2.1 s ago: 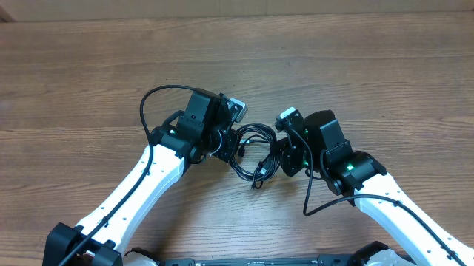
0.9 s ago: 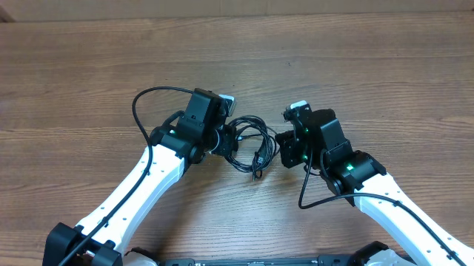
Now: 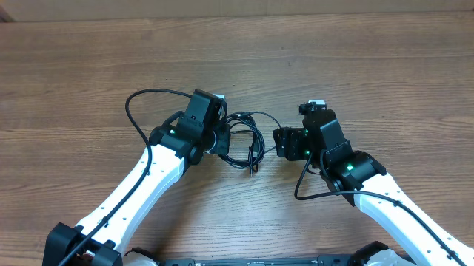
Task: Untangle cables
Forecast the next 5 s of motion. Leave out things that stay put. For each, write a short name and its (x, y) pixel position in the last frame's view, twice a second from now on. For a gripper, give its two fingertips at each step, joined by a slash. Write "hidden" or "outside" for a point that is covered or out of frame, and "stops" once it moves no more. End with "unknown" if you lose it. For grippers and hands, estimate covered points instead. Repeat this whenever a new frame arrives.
black coiled cable bundle: (244, 140) (251, 146) (256, 146) (258, 146) (253, 147) stops
robot's left gripper: (220, 135)/(220, 135) (230, 136)/(230, 136) (235, 136)/(236, 136) (237, 135)/(237, 135) (232, 136)/(232, 136) (239, 133)/(240, 133) (239, 135)/(239, 135) (238, 134)/(239, 135) (237, 135)/(237, 135) (234, 137)/(234, 137) (227, 140)/(227, 140)
robot's right gripper: (277, 134)/(303, 134) (280, 132)/(310, 132) (298, 128)/(329, 131) (287, 128)/(317, 127) (266, 147)/(287, 135) (264, 154)/(278, 142) (267, 150)/(277, 142) (274, 143)/(275, 143) (274, 142)/(274, 142) (274, 140)/(274, 140) (280, 133)/(280, 133)

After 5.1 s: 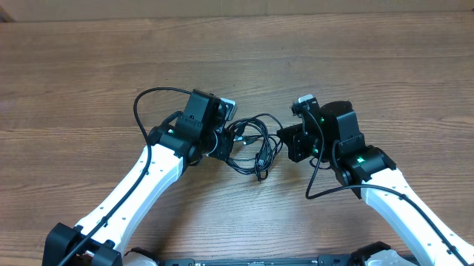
black coiled cable bundle: (253, 146) (253, 142) (253, 137) (252, 132) (247, 124) (247, 124) (246, 125) (243, 124) (241, 127) stops
robot's left gripper: (227, 140)/(227, 140) (229, 134)/(229, 134) (228, 132)/(228, 132) (225, 129)/(225, 129) (222, 127)/(222, 127) (222, 127)/(222, 127) (220, 127)/(220, 127) (218, 128)/(218, 128) (216, 133)/(217, 133) (219, 133)/(219, 133) (221, 133)/(221, 133)
robot's right gripper: (281, 133)/(281, 133) (291, 134)/(291, 134) (294, 135)/(294, 135) (296, 134)/(296, 134) (289, 132)/(304, 137) (282, 130)/(310, 137) (268, 149)/(289, 140) (265, 165)/(279, 143) (266, 161)/(274, 140) (269, 156)/(271, 146) (268, 152)/(270, 143)

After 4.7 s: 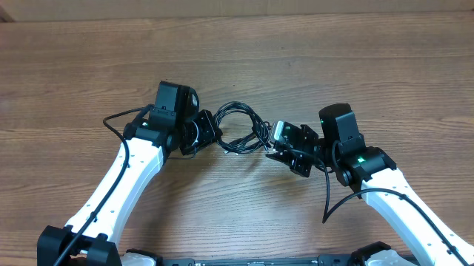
black coiled cable bundle: (243, 129) (243, 128) (243, 127) (243, 124) (246, 124) (249, 124) (250, 123) (249, 122) (250, 122) (253, 124) (249, 129)
robot's left gripper: (220, 133)/(220, 133) (222, 132)/(222, 132) (222, 132)/(222, 132) (223, 128)/(224, 128) (229, 127)/(229, 127) (230, 128)/(230, 128) (227, 130)/(227, 129) (226, 130)/(227, 129) (231, 129)/(231, 129) (234, 130)/(234, 130) (222, 134)/(222, 134)
robot's right gripper: (268, 155)/(271, 145) (268, 152)/(270, 145) (270, 146)/(270, 146) (269, 133)/(269, 132) (283, 117)/(283, 117) (279, 121)/(293, 115) (287, 129)/(305, 123) (286, 132)/(303, 125) (278, 133)/(291, 127) (284, 126)/(284, 126) (298, 138)/(299, 138)

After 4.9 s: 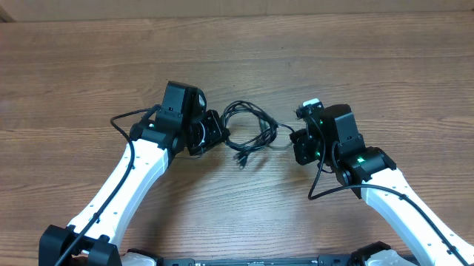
black coiled cable bundle: (250, 129) (242, 132) (238, 134) (245, 144) (250, 149) (253, 148) (257, 152) (261, 158) (264, 162) (261, 157) (258, 153)
robot's left gripper: (226, 133)/(226, 133) (210, 135)/(211, 135) (217, 133)/(217, 133) (237, 143)/(238, 143) (230, 132)/(231, 132) (236, 131)/(236, 131) (244, 137)/(244, 137) (244, 151)/(244, 151) (249, 150)/(249, 150) (233, 142)/(233, 142) (239, 135)/(239, 135)
robot's right gripper: (295, 137)/(295, 137) (300, 138)/(313, 134) (294, 140)/(317, 133) (291, 141)/(313, 134) (279, 144)/(300, 136) (275, 143)/(295, 134) (276, 137)/(296, 129) (282, 134)/(303, 126) (285, 132)/(307, 125) (284, 138)/(305, 130) (279, 138)/(300, 130)

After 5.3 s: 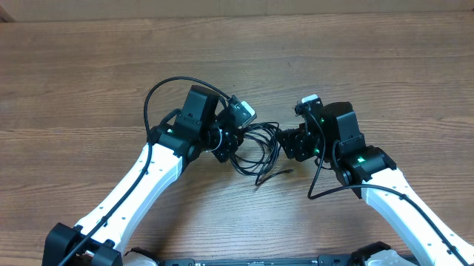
robot's left gripper: (241, 136)/(241, 136) (244, 140)/(245, 140) (246, 143)/(246, 143) (244, 147)/(244, 147) (242, 158)/(242, 158) (236, 153)/(236, 153) (234, 144)/(235, 144) (237, 145)/(238, 145) (238, 144)/(238, 145) (244, 141)/(245, 141) (246, 143)/(246, 143)
robot's right gripper: (278, 136)/(299, 128) (281, 135)/(302, 126) (279, 135)/(297, 128) (276, 130)/(295, 122) (281, 121)/(309, 112) (288, 127)/(311, 122) (268, 134)/(294, 125) (271, 132)/(298, 123) (274, 129)/(302, 119) (273, 131)/(301, 121) (273, 126)/(302, 116)

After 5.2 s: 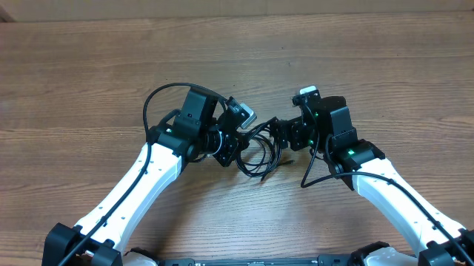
black coiled cable bundle: (259, 149) (261, 147) (263, 145) (261, 142) (261, 142) (263, 143) (261, 146) (256, 148) (253, 148) (255, 148) (245, 149)
robot's left gripper: (247, 145)/(247, 145) (251, 147)/(251, 147) (259, 149)/(259, 149) (251, 144)/(251, 144) (254, 143)/(254, 143) (262, 149)/(262, 149) (263, 155)/(263, 155) (258, 166)/(258, 166) (248, 165)/(248, 165) (241, 157)/(242, 157) (228, 150)/(228, 150)
robot's right gripper: (273, 124)/(302, 114) (272, 120)/(300, 110) (270, 120)/(298, 109) (261, 127)/(286, 114) (259, 128)/(282, 115) (258, 124)/(282, 110) (255, 121)/(279, 105) (250, 121)/(273, 104) (257, 118)/(283, 103) (277, 116)/(305, 106) (278, 116)/(306, 107)

